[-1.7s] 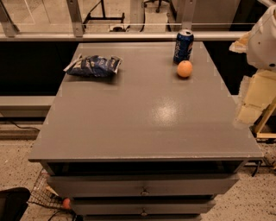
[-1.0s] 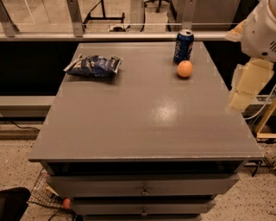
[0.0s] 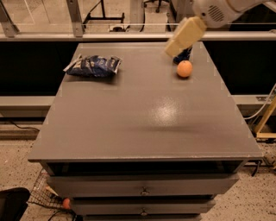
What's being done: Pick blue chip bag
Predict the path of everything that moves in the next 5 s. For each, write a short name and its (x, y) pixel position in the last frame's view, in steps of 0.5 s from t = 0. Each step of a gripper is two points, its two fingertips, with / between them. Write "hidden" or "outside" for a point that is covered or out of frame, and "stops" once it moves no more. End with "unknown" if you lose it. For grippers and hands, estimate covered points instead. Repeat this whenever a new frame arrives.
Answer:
robot gripper with yellow fingers: (166, 56)/(186, 9) (143, 45)/(166, 9) (130, 41)/(152, 10) (112, 46)/(132, 19) (94, 51)/(111, 28) (81, 63)/(98, 40) (76, 74)/(92, 49) (75, 81)/(90, 56) (79, 84)/(90, 61) (82, 78)/(87, 67) (83, 75)/(87, 68)

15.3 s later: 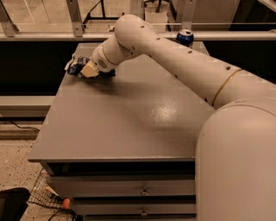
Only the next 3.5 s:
blue chip bag: (91, 67) (91, 67) (91, 67) (91, 67) (91, 67) (89, 66) (84, 62) (83, 62)
robot gripper with yellow fingers: (83, 74)/(87, 67) (83, 74)/(87, 67) (83, 74)/(87, 67) (83, 74)/(87, 67) (83, 74)/(87, 67) (81, 72)/(85, 65) (75, 64)/(79, 57) (75, 64)/(78, 57)

